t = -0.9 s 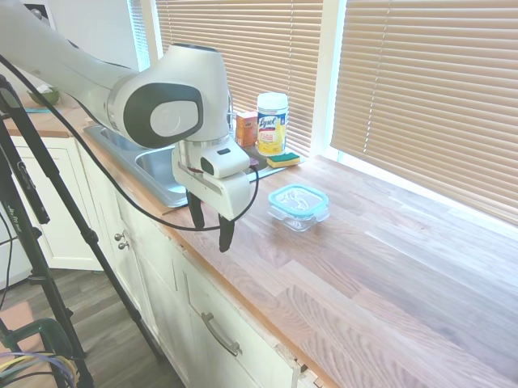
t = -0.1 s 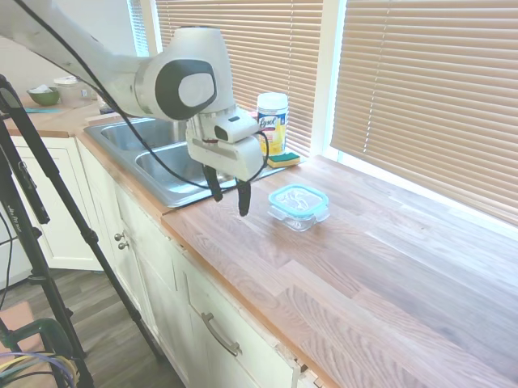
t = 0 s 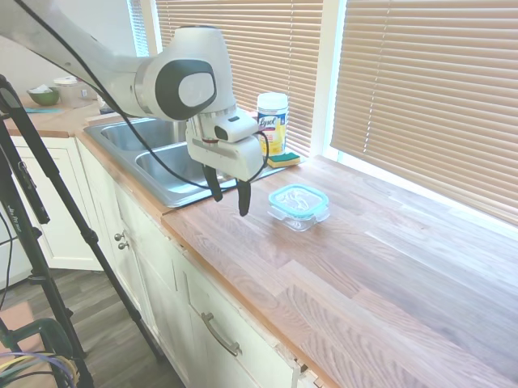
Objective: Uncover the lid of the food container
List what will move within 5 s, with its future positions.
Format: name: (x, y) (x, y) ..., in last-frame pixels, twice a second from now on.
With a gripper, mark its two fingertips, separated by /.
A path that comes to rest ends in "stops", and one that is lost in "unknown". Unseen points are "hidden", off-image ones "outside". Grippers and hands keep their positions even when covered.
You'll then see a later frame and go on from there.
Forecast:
gripper: (245, 208)/(222, 196) (252, 169)/(231, 168) (258, 169)/(241, 178) (277, 178)/(263, 192) (283, 172)/(272, 189) (284, 180)/(273, 200) (289, 179)/(278, 198) (285, 177)/(276, 197) (281, 182)/(276, 194) (279, 190)/(277, 194) (279, 193)/(279, 193)

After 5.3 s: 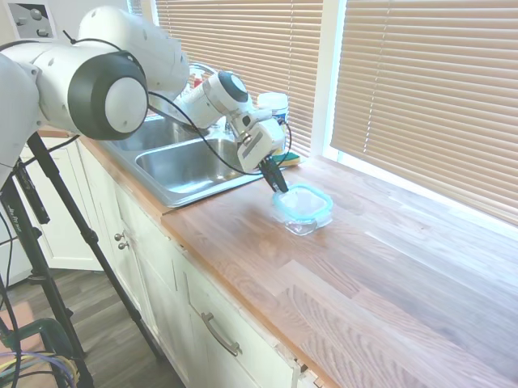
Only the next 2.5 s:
clear lid with turquoise rim: (303, 202) (312, 192) (331, 196) (343, 218) (343, 232) (343, 243)
gripper: (281, 189)/(281, 189) (297, 169)/(297, 169) (330, 168)/(330, 168) (346, 196)/(346, 196) (354, 240)/(354, 240) (351, 249)/(351, 249)

